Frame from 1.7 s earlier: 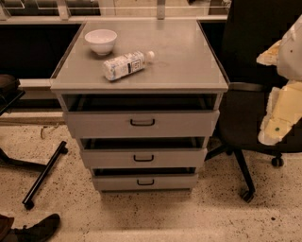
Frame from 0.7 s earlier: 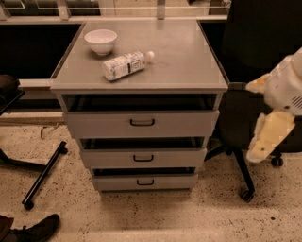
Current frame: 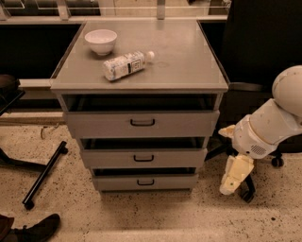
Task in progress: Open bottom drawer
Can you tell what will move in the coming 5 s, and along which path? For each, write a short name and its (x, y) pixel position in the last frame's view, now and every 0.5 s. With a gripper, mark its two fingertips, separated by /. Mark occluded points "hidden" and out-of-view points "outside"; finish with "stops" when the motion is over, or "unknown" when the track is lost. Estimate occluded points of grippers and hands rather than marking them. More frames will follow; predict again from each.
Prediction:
robot gripper: (219, 132)/(225, 191) (206, 149)/(213, 206) (192, 167)/(202, 221) (183, 179)/(193, 232) (172, 180)/(184, 230) (159, 189)/(171, 235) (155, 192)/(166, 236) (155, 188)/(164, 232) (155, 178)/(159, 220) (158, 173)/(159, 214) (158, 170)/(159, 210)

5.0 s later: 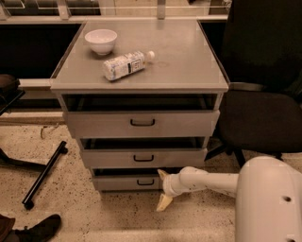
robot gripper: (158, 170)/(159, 210) (159, 170)/(159, 206) (159, 169)/(160, 202) (160, 169)/(161, 199) (163, 168)/(161, 200) (165, 169)/(162, 204) (165, 169)/(161, 205) (166, 169)/(161, 205) (167, 172)/(162, 208) (178, 178)/(170, 215) (182, 180)/(173, 218)

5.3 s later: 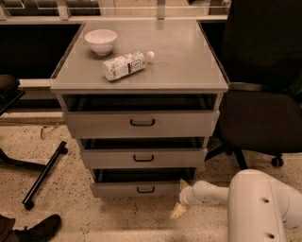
robot gripper: (182, 180)/(173, 218) (179, 179)/(171, 216) (176, 178)/(169, 215) (166, 175)/(162, 212) (157, 172)/(155, 208) (156, 169)/(155, 203) (161, 168)/(158, 204) (162, 169)/(159, 205) (165, 171)/(161, 207) (180, 193)/(173, 230) (185, 201)/(177, 238)

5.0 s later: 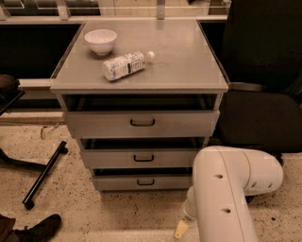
robot gripper: (185, 201)/(177, 238) (178, 190)/(172, 226) (169, 181)/(165, 216) (166, 177)/(163, 213) (164, 173)/(161, 209) (162, 169)/(160, 203) (159, 168)/(159, 200) (159, 169)/(159, 202) (160, 169)/(158, 203) stops

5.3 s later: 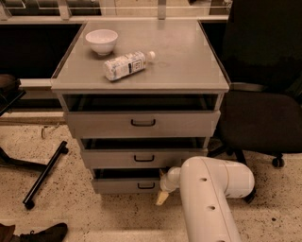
gray drawer with black handle: (145, 181) (146, 183) (146, 185) (146, 190) (146, 192) (146, 194) (145, 195) (145, 196) stops
robot gripper: (161, 170)/(158, 205) (162, 173)/(159, 208) (165, 177)/(161, 213) (170, 185)/(163, 222) (173, 188)/(163, 226) (173, 192)/(163, 229) (173, 193)/(162, 231) (175, 196)/(163, 235) (176, 199)/(164, 238) (179, 205)/(168, 240) (188, 222)/(178, 240)

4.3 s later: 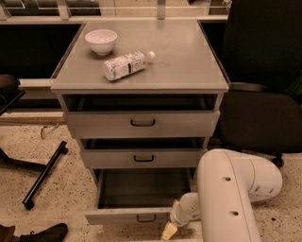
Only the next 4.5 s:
robot gripper: (176, 200)/(164, 239) (185, 217)/(174, 240) (189, 228)/(180, 240) (186, 228)/(177, 240) (172, 209)/(162, 240) (162, 197)/(151, 238) (161, 199)/(151, 238) (169, 203)/(156, 240) (172, 207)/(159, 240) (175, 208)/(161, 240)

